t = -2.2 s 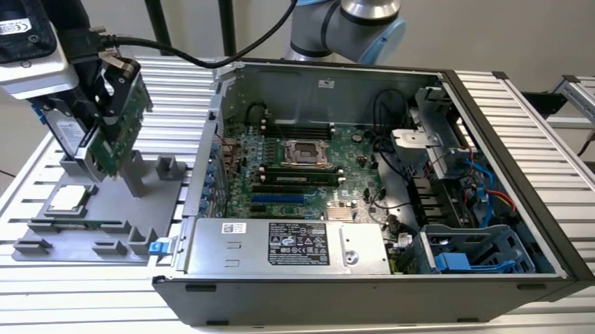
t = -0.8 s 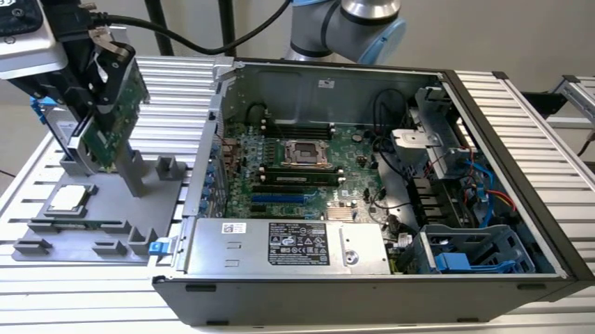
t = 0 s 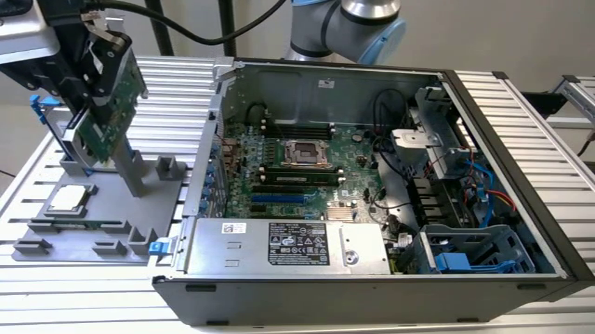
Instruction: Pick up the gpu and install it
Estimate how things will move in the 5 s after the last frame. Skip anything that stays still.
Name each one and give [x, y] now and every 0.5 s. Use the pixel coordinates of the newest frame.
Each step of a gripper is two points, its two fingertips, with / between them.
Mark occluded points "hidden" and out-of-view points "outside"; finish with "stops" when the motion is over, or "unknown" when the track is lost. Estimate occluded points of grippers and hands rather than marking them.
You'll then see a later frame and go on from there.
green graphics card: [107, 112] [107, 111] [106, 111] [107, 110] [110, 110] [112, 110] [115, 110] [117, 110] stops
gripper: [99, 120]/[99, 120] [97, 117]/[97, 117] [97, 117]/[97, 117] [99, 117]/[99, 117] [103, 116]/[103, 116] [106, 116]/[106, 116] [109, 115]/[109, 115] [111, 115]/[111, 115] stops

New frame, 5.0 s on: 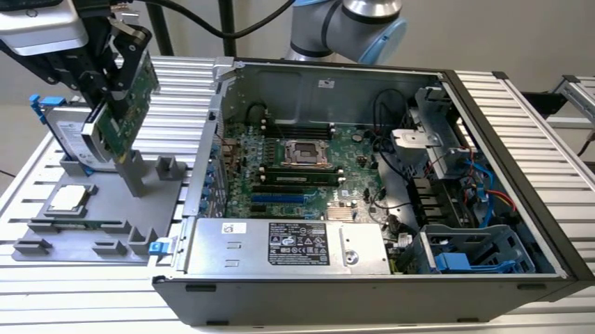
green graphics card: [121, 110] [123, 110] [125, 110] [126, 110] [127, 110] [130, 110] [133, 110] [137, 110] [141, 110] [144, 110] [148, 109]
gripper: [115, 114]/[115, 114] [117, 113]/[117, 113] [118, 113]/[118, 113] [119, 113]/[119, 113] [120, 113]/[120, 113] [124, 113]/[124, 113] [128, 113]/[128, 113] [132, 112]/[132, 112] [136, 112]/[136, 112] [140, 112]/[140, 112] [144, 112]/[144, 112]

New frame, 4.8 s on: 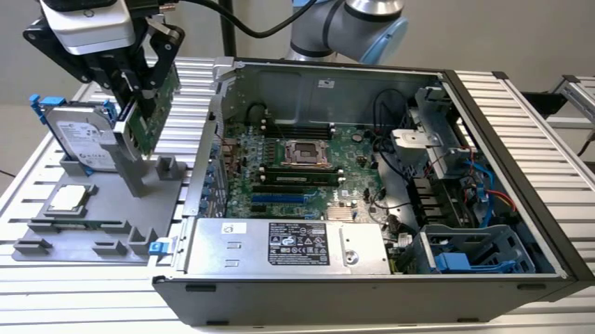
green graphics card: [147, 109] [151, 109] [155, 109] [159, 109] [163, 109] [167, 109] [171, 109] [176, 109] [181, 109] [186, 108] [190, 108]
gripper: [142, 112]/[142, 112] [147, 112]/[147, 112] [151, 112]/[151, 112] [156, 112]/[156, 112] [160, 112]/[160, 112] [165, 112]/[165, 112] [170, 112]/[170, 112] [175, 111]/[175, 111] [180, 111]/[180, 111] [185, 111]/[185, 111] [190, 111]/[190, 111]

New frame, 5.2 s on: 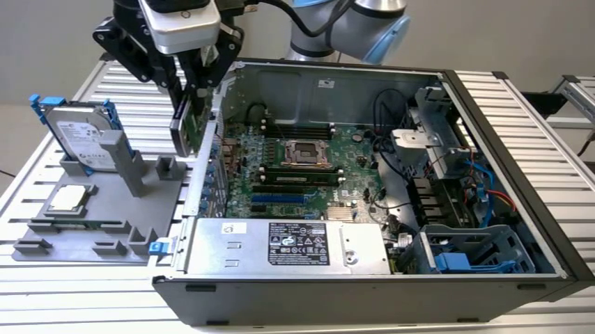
green graphics card: [192, 108] [196, 108] [201, 108] [205, 108] [210, 108] [215, 108] [219, 107] [224, 107] [229, 107] [233, 107] [239, 107]
gripper: [192, 111]/[192, 111] [197, 110]/[197, 110] [202, 110]/[202, 110] [207, 110]/[207, 110] [213, 110]/[213, 110] [218, 110]/[218, 110] [224, 110]/[224, 110] [229, 110]/[229, 110] [233, 109]/[233, 109] [237, 109]/[237, 109] [242, 109]/[242, 109]

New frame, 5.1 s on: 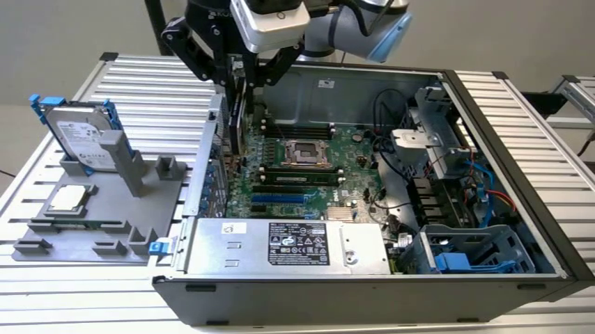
green graphics card: [240, 107] [246, 106] [252, 106] [257, 105] [263, 105] [269, 105] [276, 105] [282, 105] [289, 104] [297, 104] [303, 104]
gripper: [243, 109]/[243, 109] [249, 109]/[249, 109] [255, 109]/[255, 109] [261, 108]/[261, 108] [267, 108]/[267, 108] [273, 108]/[273, 108] [278, 108]/[278, 108] [284, 108]/[284, 108] [290, 107]/[290, 107] [297, 107]/[297, 107] [303, 107]/[303, 107]

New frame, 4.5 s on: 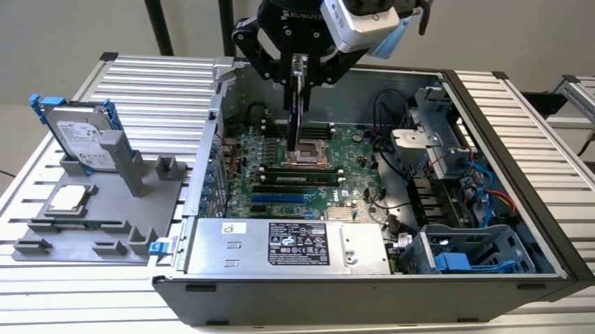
green graphics card: [297, 104] [303, 104] [308, 104] [314, 103] [320, 103] [325, 103] [330, 102] stops
gripper: [297, 107]/[297, 107] [303, 107]/[303, 107] [308, 107]/[308, 107] [314, 107]/[314, 107] [319, 106]/[319, 106] [324, 106]/[324, 106] [329, 106]/[329, 106] stops

